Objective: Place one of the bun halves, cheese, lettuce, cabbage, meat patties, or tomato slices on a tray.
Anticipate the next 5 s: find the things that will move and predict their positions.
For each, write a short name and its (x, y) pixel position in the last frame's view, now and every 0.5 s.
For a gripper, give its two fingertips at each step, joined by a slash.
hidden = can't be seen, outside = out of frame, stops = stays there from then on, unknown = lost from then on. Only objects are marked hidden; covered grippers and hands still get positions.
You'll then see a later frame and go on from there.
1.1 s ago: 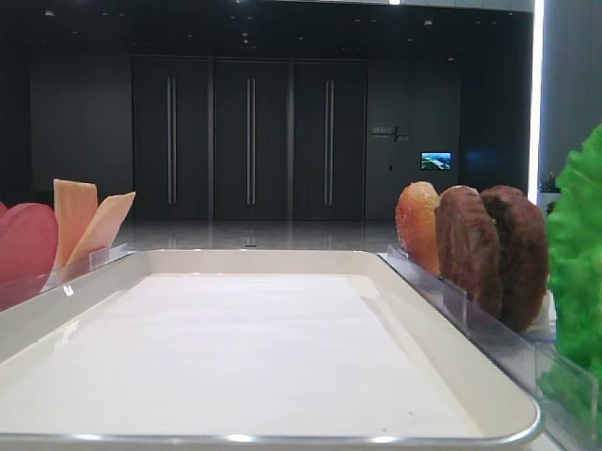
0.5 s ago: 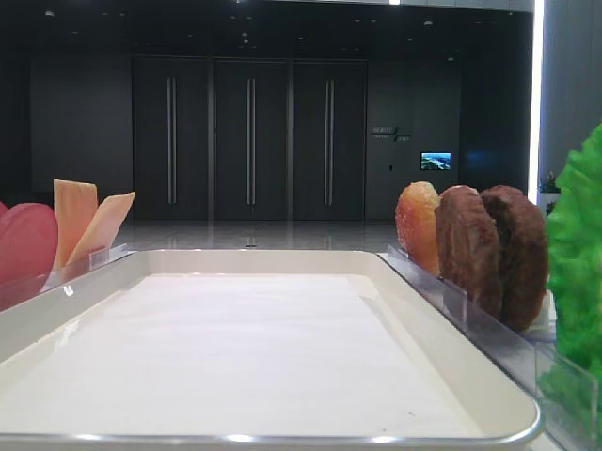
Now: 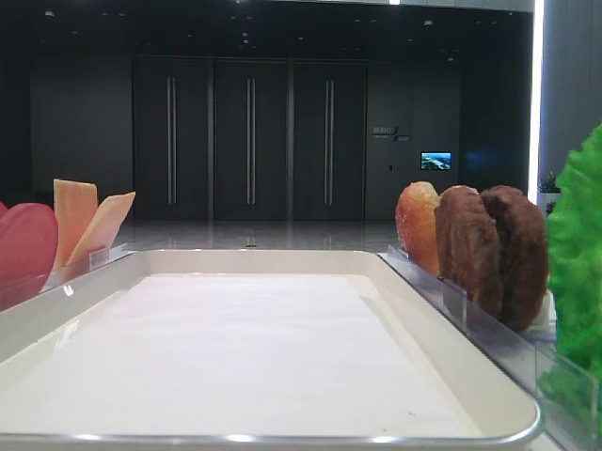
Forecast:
toasted bun half: hidden hidden hidden hidden hidden hidden hidden (72, 133) (234, 209) (294, 275) (279, 284)
robot's left gripper: outside outside outside outside outside outside outside (43, 83)/(67, 78) (263, 211)/(280, 201) (285, 257)/(302, 247) (231, 289)/(278, 264)

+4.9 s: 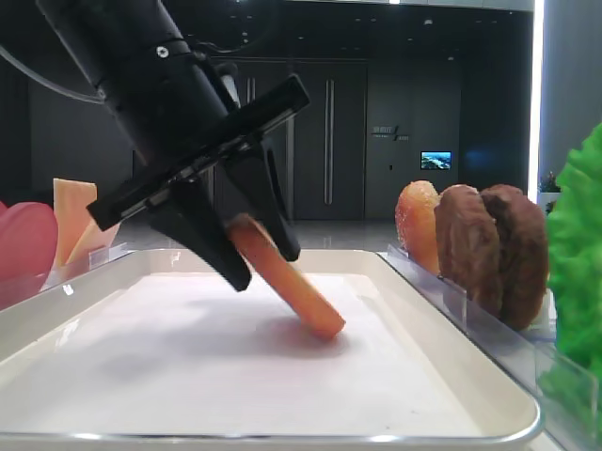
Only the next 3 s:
toasted bun half: (285, 276) (250, 324) stops
robot's left gripper: (255, 280)/(296, 257) (64, 203)/(129, 188) (3, 65)/(65, 64) outside outside stops

